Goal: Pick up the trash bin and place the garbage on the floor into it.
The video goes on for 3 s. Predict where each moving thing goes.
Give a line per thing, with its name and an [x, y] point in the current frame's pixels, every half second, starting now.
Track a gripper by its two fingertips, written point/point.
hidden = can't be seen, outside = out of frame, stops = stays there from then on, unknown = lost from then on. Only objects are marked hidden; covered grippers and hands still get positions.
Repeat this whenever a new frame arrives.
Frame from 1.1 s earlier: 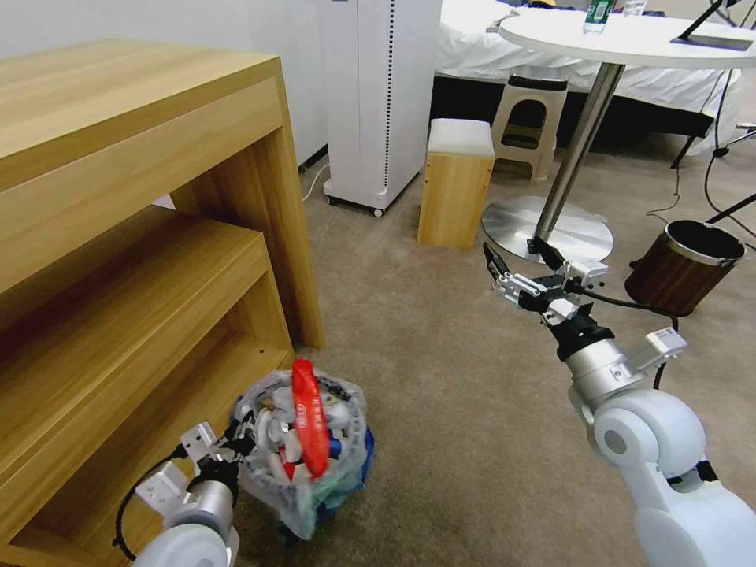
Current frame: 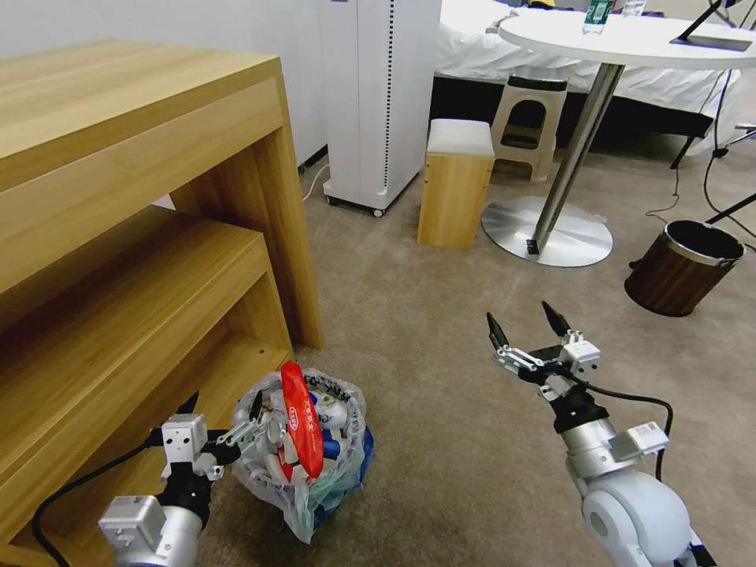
robot's left gripper: [199, 396]/[264, 395] [184, 375]/[251, 372] [157, 366]/[227, 355] [162, 368]/[232, 357] [167, 369]/[236, 359] [162, 371]/[231, 360] [161, 372]/[231, 361]
robot's right gripper: [549, 304]/[494, 316] [574, 306]/[516, 314] [619, 329]/[557, 328] [609, 330]/[547, 329] [605, 330]/[543, 330] [603, 333]/[541, 333] [601, 334]/[539, 335]

